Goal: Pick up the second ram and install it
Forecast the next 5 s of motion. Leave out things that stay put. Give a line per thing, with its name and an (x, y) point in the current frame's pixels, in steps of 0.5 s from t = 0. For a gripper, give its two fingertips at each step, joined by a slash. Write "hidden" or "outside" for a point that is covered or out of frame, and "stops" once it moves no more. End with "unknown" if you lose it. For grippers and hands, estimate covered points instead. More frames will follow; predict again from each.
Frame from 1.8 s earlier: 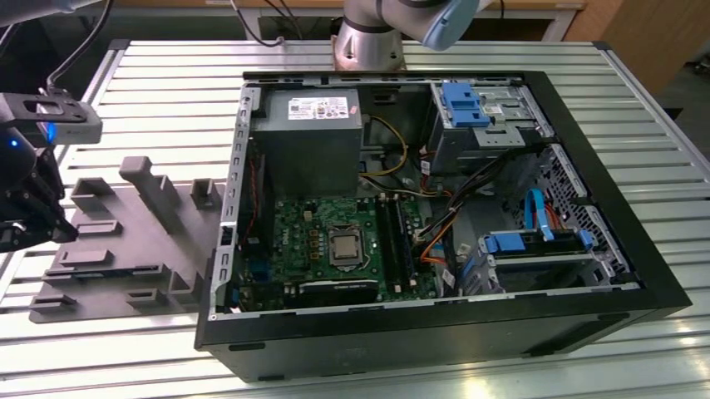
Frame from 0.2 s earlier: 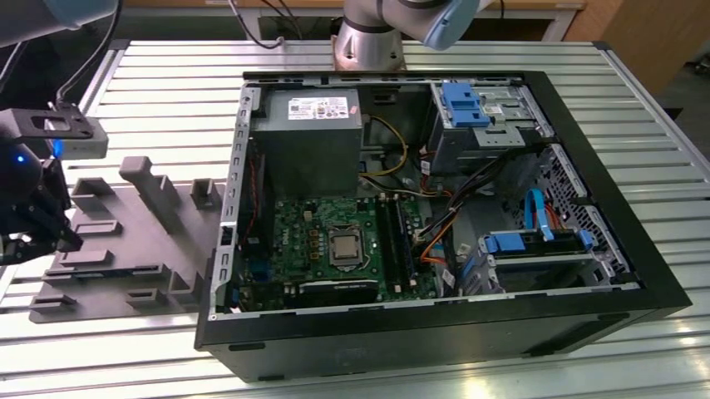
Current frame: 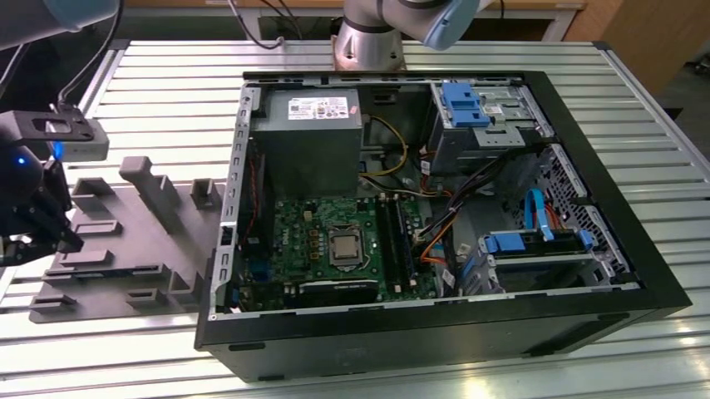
gripper: (74, 254)/(74, 254) (76, 256)/(76, 256) (78, 258)/(78, 258) (80, 259)/(80, 260) (83, 261)/(83, 261) (87, 263)/(87, 263) (89, 264)/(89, 264) (89, 264)/(89, 264) (91, 259)/(87, 269) stops

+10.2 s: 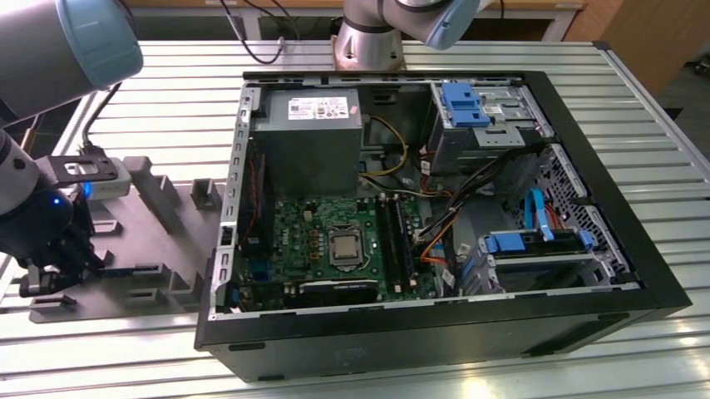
gripper: (97, 273)/(95, 281) (97, 273)/(95, 281) (97, 273)/(95, 280) (96, 276)/(95, 278) (96, 276)/(95, 278) (96, 276)/(96, 278) (96, 275)/(95, 277) (94, 274)/(93, 276) (91, 272)/(91, 274) (88, 270)/(88, 272) (85, 268)/(85, 270)

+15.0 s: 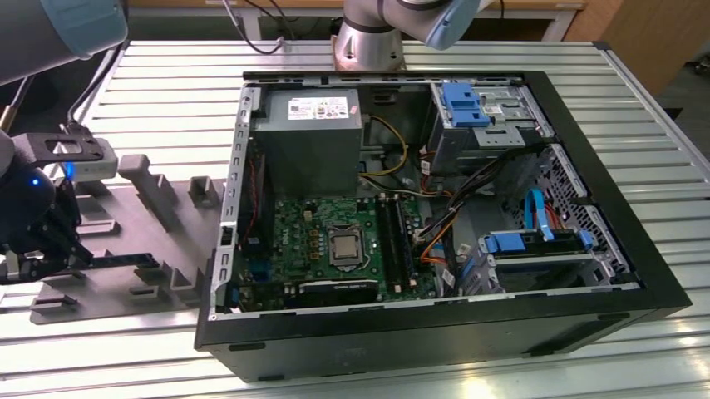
RAM stick: (91, 263) (87, 259) (83, 255) (79, 251) (75, 247) (70, 243) (67, 240) (63, 237) (60, 234) (56, 232) (53, 229)
gripper: (84, 266)/(84, 268) (83, 265)/(82, 267) (77, 261)/(77, 263) (70, 256)/(70, 258) (65, 252)/(64, 253) (60, 248)/(60, 249) (55, 244)/(55, 245) (51, 240)/(50, 242) (49, 238)/(48, 240) (45, 236)/(45, 237) (43, 233)/(42, 235)

